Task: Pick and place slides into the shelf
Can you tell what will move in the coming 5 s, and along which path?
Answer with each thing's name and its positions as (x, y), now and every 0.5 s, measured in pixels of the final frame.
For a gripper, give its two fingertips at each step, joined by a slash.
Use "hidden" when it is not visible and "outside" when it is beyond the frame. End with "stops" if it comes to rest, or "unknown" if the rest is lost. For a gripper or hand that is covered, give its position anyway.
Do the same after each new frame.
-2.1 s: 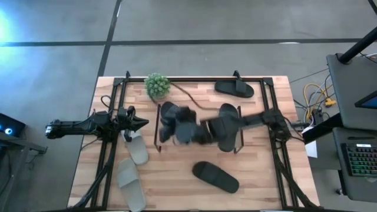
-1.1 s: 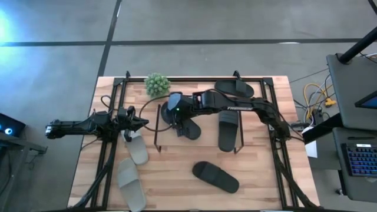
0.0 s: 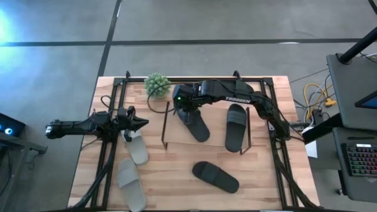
black slide sandal: (193, 121) (193, 121) (193, 121) (193, 121) (193, 121) (196, 122) (200, 123) (203, 123) (205, 120) (207, 117) (209, 116)
black slide sandal: (236, 128) (236, 128) (236, 128) (236, 128) (236, 128) (236, 128) (236, 128) (237, 127) (239, 126) (241, 124) (242, 124)
wooden shelf with black frame: (207, 125) (207, 125) (207, 125) (207, 125) (207, 125) (207, 125) (207, 125) (208, 124) (210, 122) (212, 120) (213, 120)
robot's right gripper: (183, 107)/(183, 107) (195, 108)/(195, 108) (195, 116)/(194, 112) (194, 120)/(192, 112) (191, 116)/(189, 110) (191, 109)/(191, 109) (205, 113)/(205, 113) (208, 117)/(208, 117) (210, 117)/(210, 117) (209, 109)/(209, 108) (212, 109)/(212, 108)

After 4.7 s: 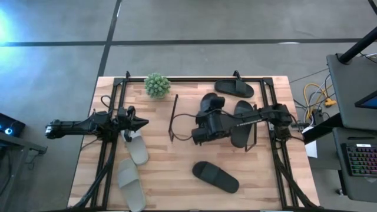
black slide sandal: (208, 115) (210, 116) (211, 117) (211, 117) (212, 117) (218, 118) (223, 119) stops
robot's right gripper: (212, 107)/(212, 107) (213, 111)/(214, 108) (208, 122)/(211, 116) (196, 101)/(197, 101) (193, 107)/(193, 107) (206, 110)/(206, 110) (212, 110)/(212, 110) (213, 111)/(213, 111) (197, 107)/(197, 107) (198, 95)/(198, 95) (196, 100)/(196, 100)

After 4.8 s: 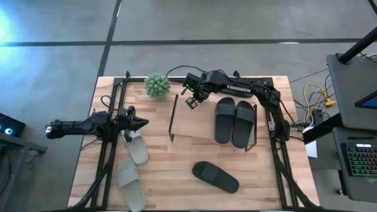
robot's right gripper: (197, 98)/(197, 98) (194, 104)/(194, 104) (192, 80)/(193, 80) (211, 75)/(217, 74) (224, 78)/(230, 76) (234, 86)/(240, 83) (233, 87)/(239, 84) (229, 86)/(235, 84) (230, 86)/(236, 85) (232, 87)/(238, 85) (236, 87)/(241, 85)

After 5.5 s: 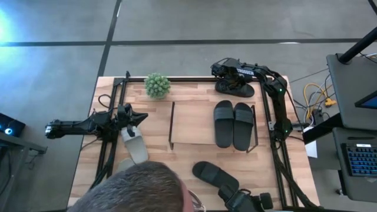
black slide sandal: (235, 88) (235, 87) (227, 85) (213, 72) (200, 87) (193, 102) (189, 116) (186, 122) stops
robot's right gripper: (237, 88)/(240, 87) (238, 85)/(239, 85) (231, 81)/(232, 81) (219, 68)/(219, 68) (201, 75)/(201, 75) (189, 87)/(189, 87) (190, 105)/(190, 105) (185, 114)/(185, 114) stops

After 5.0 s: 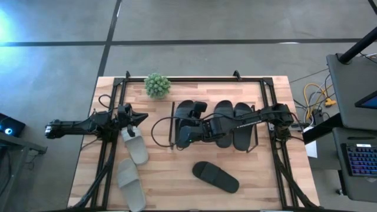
black slide sandal: (216, 177) (216, 177) (216, 177) (216, 177) (216, 177) (216, 177) (216, 177) (216, 177) (215, 177) (214, 148) (211, 128)
robot's right gripper: (184, 115)/(186, 111) (182, 115)/(185, 109) (183, 116)/(185, 110) (187, 122)/(189, 116) (212, 148)/(218, 145) (225, 170)/(231, 170) (211, 183)/(217, 184) (208, 177)/(212, 177) (208, 178)/(208, 178) (212, 156)/(212, 156) (203, 118)/(203, 118)

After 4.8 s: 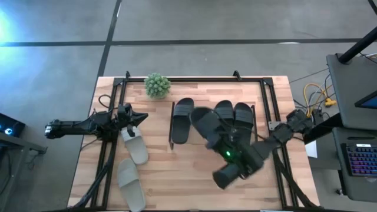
black slide sandal: (213, 131) (208, 123) (197, 124) (194, 120) (198, 114) (202, 114) (202, 117) (202, 120) (201, 121) (201, 122) (201, 124)
robot's right gripper: (205, 130)/(206, 130) (203, 115)/(203, 115) (192, 123)/(192, 123) (189, 116)/(189, 116) (194, 108)/(194, 108) (198, 109)/(198, 109) (198, 116)/(198, 116) (198, 115)/(199, 117) (198, 114)/(199, 117) (196, 113)/(197, 117) (195, 112)/(196, 117)

